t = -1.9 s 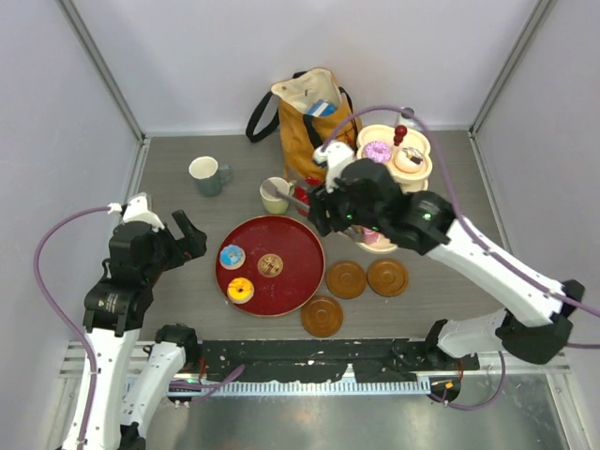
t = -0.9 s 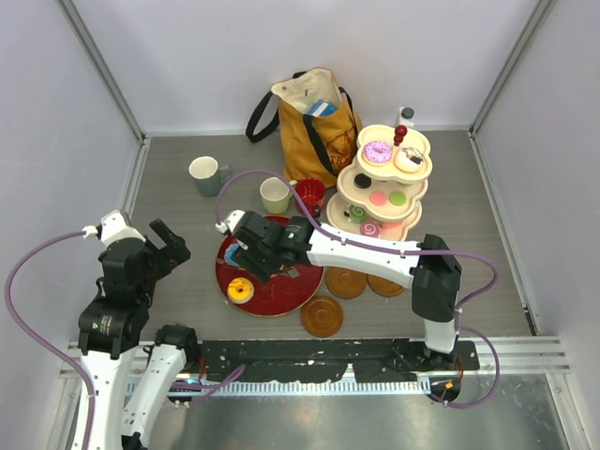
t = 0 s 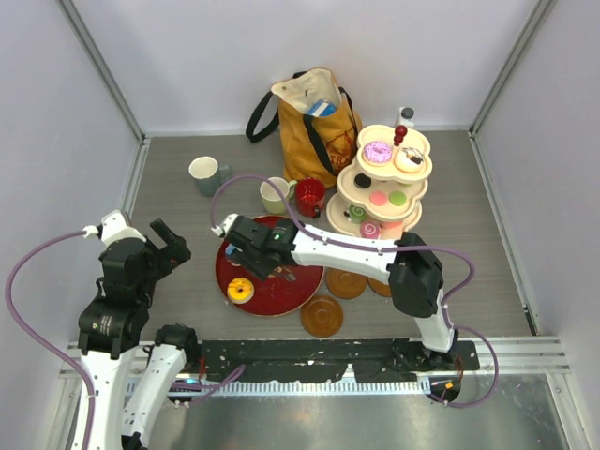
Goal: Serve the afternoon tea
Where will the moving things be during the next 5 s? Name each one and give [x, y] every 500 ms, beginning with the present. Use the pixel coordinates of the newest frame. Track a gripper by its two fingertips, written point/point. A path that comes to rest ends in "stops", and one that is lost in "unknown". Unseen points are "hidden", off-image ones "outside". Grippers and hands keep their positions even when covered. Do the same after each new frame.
blue frosted donut: [235, 251] [267, 201] [334, 132] [375, 93] [377, 114] [376, 126] [376, 127] [376, 127] hidden [376, 127] [376, 127]
metal tongs: [258, 262] [291, 222] [353, 164] [389, 128] [387, 139] [386, 143] [387, 142] [378, 139] [351, 142] [318, 209] [287, 280]
robot's left gripper: [149, 258]/[182, 238] [161, 255]/[194, 239] [175, 252]/[208, 240] [180, 250]/[213, 239] stops
robot's right gripper: [260, 272]/[270, 258] [274, 243]/[286, 231] [355, 169]/[373, 164] [380, 134]/[400, 131] [383, 146]/[405, 142] [381, 150]/[406, 144] [382, 149]/[407, 144] [391, 141]/[417, 136] [386, 129]/[413, 124] [306, 224]/[324, 205] [308, 290]/[314, 266]

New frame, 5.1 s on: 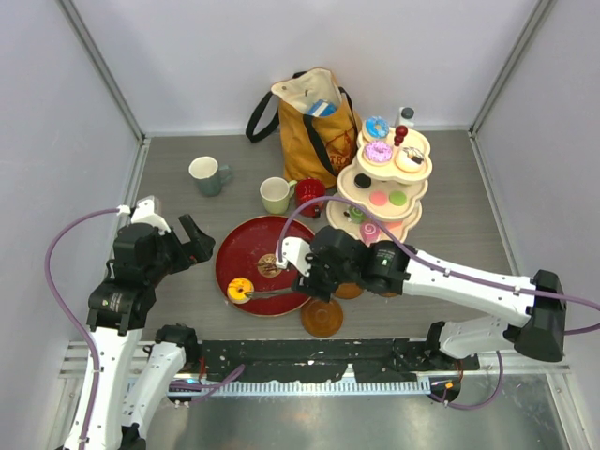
yellow frosted donut: [240, 291] [240, 291] [240, 285] [248, 241] [315, 135] [430, 99] [422, 129] [412, 136] stops
metal tongs: [284, 283] [295, 286] [280, 283] [284, 250] [343, 166] [438, 138] [435, 164] [428, 180] [454, 247] stops
robot's right gripper: [306, 290]/[311, 266] [301, 295]/[304, 270] [286, 287]/[288, 263] [286, 275]/[290, 257] [352, 158]/[371, 151] [440, 149]/[460, 151] [425, 166]/[445, 168] [421, 167]/[445, 168] [428, 161]/[456, 164] [444, 179]/[478, 196] [423, 233]/[444, 258]

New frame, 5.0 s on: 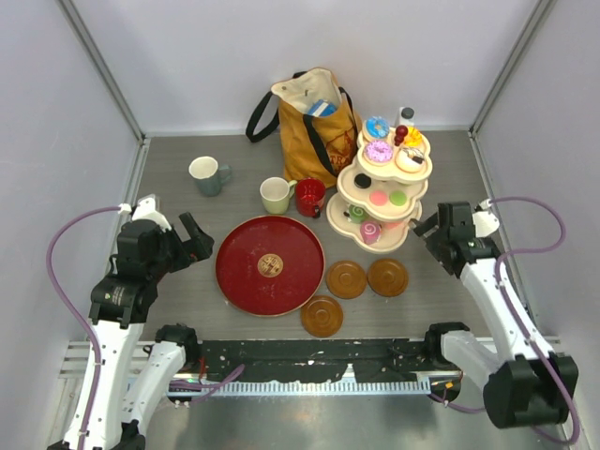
metal tongs: [455, 248] [455, 248] [459, 236] [471, 242] [480, 249] [480, 257] [480, 265] [480, 273] stops
red mug: [309, 197] [309, 197] [309, 197] [309, 197] [309, 197] hidden hidden hidden [307, 197] [308, 189] [369, 236]
robot's left gripper: [179, 251]/[211, 238] [179, 251]/[211, 238] [178, 251]/[211, 238] [178, 251]/[211, 238] [194, 247]/[223, 232] [222, 230]/[250, 216] [218, 243]/[247, 228] [209, 249]/[239, 234] [209, 251]/[238, 236] [204, 255]/[233, 239] [203, 274]/[231, 255]
robot's right gripper: [423, 233]/[444, 258] [431, 229]/[438, 252] [437, 242]/[439, 248] [456, 249]/[466, 264] [451, 234]/[474, 257] [390, 243]/[422, 249] [327, 234]/[358, 227] [301, 215]/[327, 207] [312, 212]/[316, 211] [312, 208]/[317, 206] [372, 258]/[377, 257]

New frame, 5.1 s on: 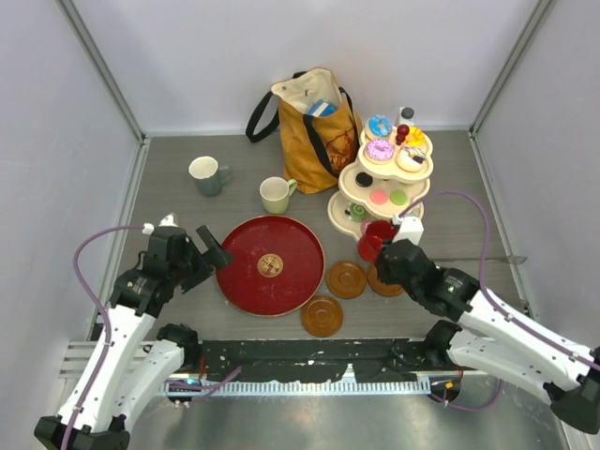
red mug: [376, 242] [391, 267] stops
light green mug: [276, 195] [276, 195] [276, 195] [276, 195] [276, 195] [278, 192] [287, 200] [310, 243] [317, 257] [318, 260] [339, 263]
robot's left gripper: [204, 275]/[231, 257] [208, 281]/[235, 262] [210, 280]/[238, 262] [222, 235]/[249, 215] [240, 199]/[264, 188] [259, 192]/[266, 190] [263, 183]/[264, 183] [303, 232]/[303, 233] [312, 248]/[313, 248] [313, 246]/[313, 247] [312, 225]/[329, 254]
robot's right gripper: [376, 262]/[382, 262] [391, 286]/[396, 287] [381, 278]/[409, 283] [377, 262]/[405, 261] [371, 258]/[400, 255] [371, 258]/[400, 254] [356, 262]/[382, 252] [334, 279]/[350, 258] [332, 269]/[336, 262] [333, 271]/[336, 267] [352, 269]/[357, 266]

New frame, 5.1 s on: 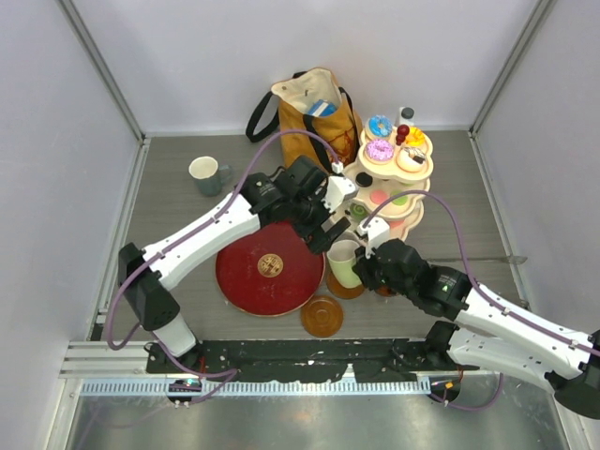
grey-blue mug: [207, 175] [207, 175] [207, 175] [207, 175] [207, 175] [207, 175] [207, 176] [208, 179] [209, 185] [215, 196] [232, 212]
robot's left gripper: [309, 221]/[329, 249] [242, 202]/[280, 209] [208, 231]/[240, 216] [209, 209]/[233, 185] [203, 188]/[218, 160] [207, 189]/[218, 162] [203, 184]/[213, 157] [200, 184]/[208, 161] [200, 189]/[215, 168] [195, 191]/[217, 171] [218, 212]/[243, 194]
robot's right gripper: [354, 267]/[358, 265] [351, 263]/[355, 261] [348, 273]/[360, 268] [344, 275]/[371, 264] [347, 267]/[375, 255] [346, 265]/[375, 251] [341, 265]/[369, 251] [340, 264]/[368, 249] [339, 266]/[365, 249] [285, 248]/[305, 222] [253, 240]/[272, 214]

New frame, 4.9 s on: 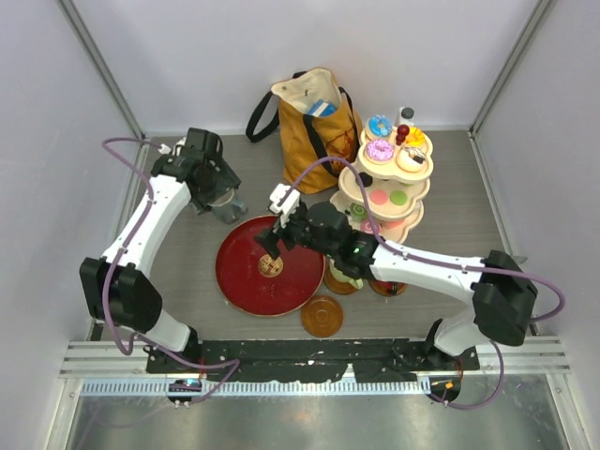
grey-blue mug: [226, 204] [245, 228] [245, 232] [268, 255] [294, 279] [318, 302] [321, 306] stops
robot's left gripper: [210, 206]/[234, 187] [230, 228]/[257, 211] [232, 233]/[259, 216] [216, 235]/[246, 212] [199, 268]/[229, 246] [196, 285]/[225, 261] [197, 285]/[225, 261] [196, 286]/[225, 262] [202, 281]/[233, 262] [203, 277]/[235, 259] [193, 276]/[222, 255]
robot's right gripper: [255, 236]/[274, 210] [255, 238]/[274, 217] [258, 239]/[262, 235] [291, 264]/[295, 260] [324, 302]/[327, 297] [331, 313]/[335, 308] [325, 325]/[339, 301] [329, 318]/[346, 291] [371, 232]/[407, 231] [453, 219]/[484, 241] [465, 227]/[493, 252]

